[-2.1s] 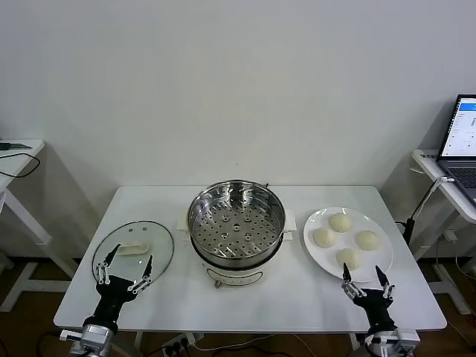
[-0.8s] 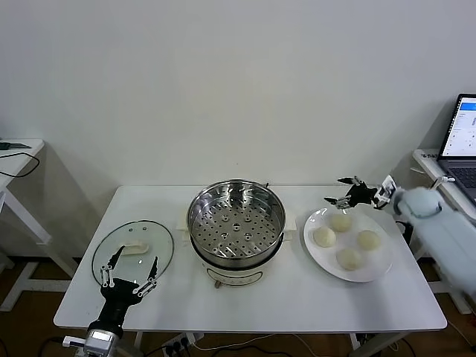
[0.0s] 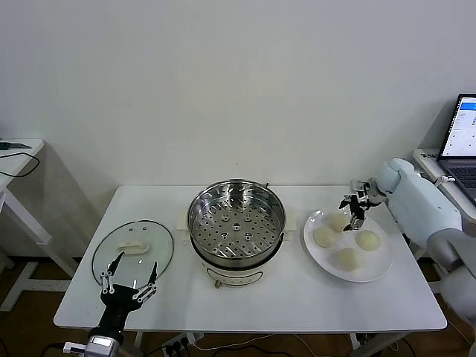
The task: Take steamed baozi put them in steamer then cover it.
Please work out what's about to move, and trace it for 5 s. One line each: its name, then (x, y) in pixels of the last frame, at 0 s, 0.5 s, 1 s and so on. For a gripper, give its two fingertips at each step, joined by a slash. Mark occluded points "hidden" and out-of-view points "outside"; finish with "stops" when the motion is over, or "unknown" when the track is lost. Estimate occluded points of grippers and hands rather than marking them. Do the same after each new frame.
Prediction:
white baozi: (340, 222) (340, 222) (340, 219) (306, 196) (270, 180) (244, 196) (235, 206) stops
robot's right gripper: (344, 210)/(348, 232) (343, 212)/(347, 233) (341, 206)/(346, 223) (306, 170)/(319, 187) (253, 179)/(275, 187) (231, 199)/(253, 202) (223, 207)/(248, 208) (242, 184)/(268, 194) (304, 189)/(317, 212) (321, 216)/(328, 239) (325, 227)/(330, 249)

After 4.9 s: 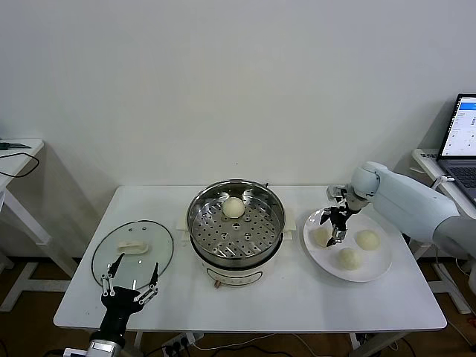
white baozi: (323, 237) (323, 237) (316, 213) (288, 212) (255, 219) (223, 225) (213, 232) stops
robot's right gripper: (325, 225)/(330, 247) (326, 229)/(330, 247) (314, 201)/(321, 219) (264, 187)/(275, 206) (230, 205)/(240, 223) (215, 218)/(224, 236) (209, 221)/(219, 244) (234, 197)/(246, 221) (318, 195)/(328, 220) (344, 228)/(353, 253) (347, 243)/(356, 268)

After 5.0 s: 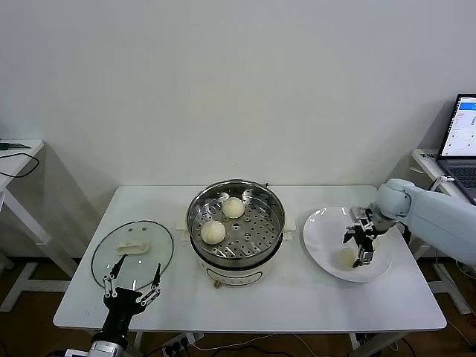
white baozi: (349, 259) (348, 258) (333, 249) (299, 229) (266, 209) (251, 216) (245, 237) (245, 245) stops
robot's right gripper: (347, 244)/(356, 268) (347, 249)/(354, 271) (344, 241)/(352, 261) (307, 195)/(321, 214) (253, 195)/(276, 205) (234, 229)/(258, 228) (235, 245)/(259, 239) (235, 253)/(261, 245) (234, 230)/(263, 225) (296, 180)/(317, 201) (359, 201)/(369, 225)

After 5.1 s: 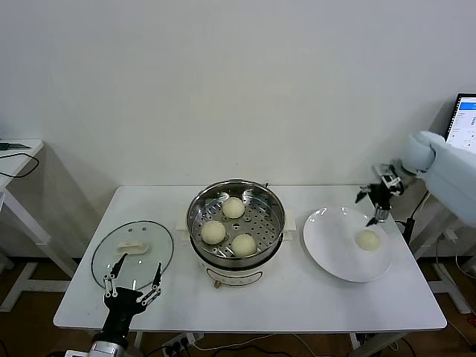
white baozi: (367, 240) (367, 240) (367, 240) (359, 222) (339, 198) (296, 202) (262, 207) (261, 219) stops
robot's left gripper: (124, 253)/(160, 263) (125, 257)/(160, 267) (125, 258)/(160, 267) (125, 256)/(161, 265) (126, 254)/(162, 264) (124, 252)/(160, 261) (120, 251)/(156, 260) (118, 251)/(155, 260) (118, 251)/(154, 260) (120, 249)/(156, 257) (116, 238)/(153, 248)
robot's right gripper: (363, 205)/(372, 229) (369, 224)/(375, 246) (369, 230)/(374, 251) (370, 222)/(375, 240) (331, 180)/(339, 198) (278, 183)/(288, 202) (259, 202)/(270, 219) (258, 211)/(270, 229) (256, 210)/(269, 232) (250, 197)/(264, 221) (255, 139)/(251, 169)

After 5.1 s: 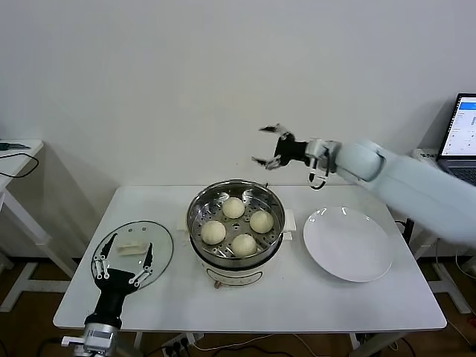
glass lid with white handle: (132, 256) (132, 256) (132, 256) (132, 256) (132, 256) (132, 256) (132, 256) (132, 256) (127, 251) (119, 227) (149, 200)
robot's left gripper: (114, 234)/(151, 244) (107, 223)/(144, 234) (104, 225)/(134, 238) (120, 232)/(137, 248) (123, 234)/(132, 250) (125, 230)/(132, 246) (129, 225)/(137, 241) (129, 228)/(134, 238) (128, 233)/(130, 236) (102, 204)/(104, 206) (133, 165)/(136, 168)
robot's right gripper: (266, 126)/(256, 155) (337, 129)/(308, 142) (371, 196)/(342, 197) (375, 229)/(345, 228) (370, 236)/(340, 234) (365, 240)/(336, 238) (364, 240)/(335, 238) (362, 238)/(333, 236) (359, 236)/(330, 234) (359, 234)/(330, 232) (365, 236)/(335, 234)

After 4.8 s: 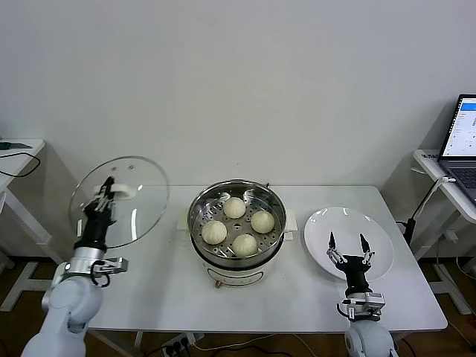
glass lid with white handle: (119, 202) (195, 197) (234, 205) (235, 210) (236, 215) (237, 219) stops
robot's left gripper: (108, 177)/(111, 180) (183, 167)/(185, 170) (230, 173)/(231, 177) (238, 183)/(239, 186) (240, 188)/(240, 191) (239, 190)/(239, 193) (239, 191)/(239, 195) (239, 186)/(239, 201) (226, 186)/(232, 208) (178, 188)/(201, 209) (134, 209)/(165, 220)

